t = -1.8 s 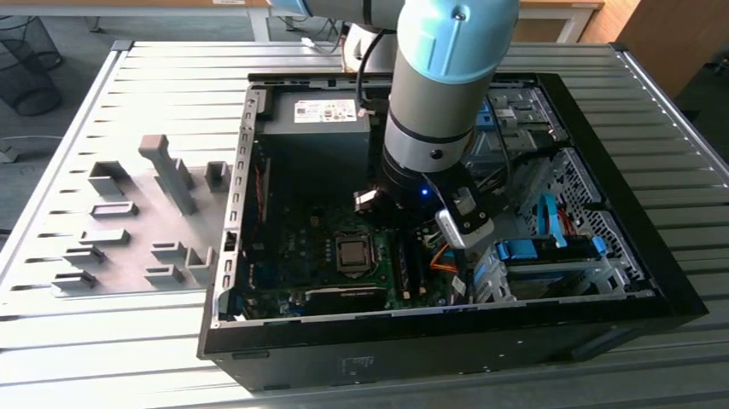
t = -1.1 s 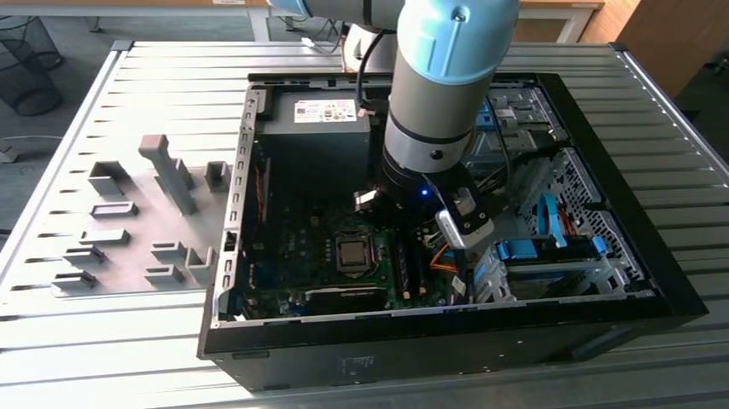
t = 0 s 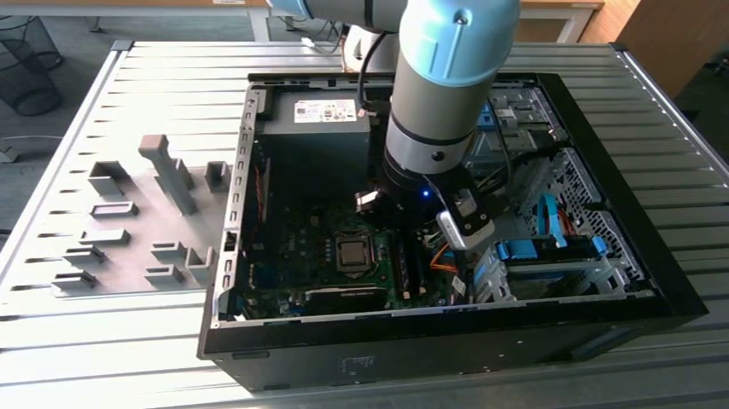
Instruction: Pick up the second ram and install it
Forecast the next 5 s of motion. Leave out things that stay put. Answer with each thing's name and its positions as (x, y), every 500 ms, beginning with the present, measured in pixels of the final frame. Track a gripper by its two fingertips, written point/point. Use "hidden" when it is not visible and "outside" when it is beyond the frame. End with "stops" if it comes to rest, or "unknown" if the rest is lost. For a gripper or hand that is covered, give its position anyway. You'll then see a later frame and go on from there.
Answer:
gripper: (400, 241)/(397, 241) (399, 241)/(397, 241) (400, 241)/(396, 242) (403, 239)/(394, 239) (405, 232)/(396, 232) (406, 228)/(397, 228) (402, 228)/(402, 228) (402, 228)/(402, 228) (402, 231)/(401, 231) stops

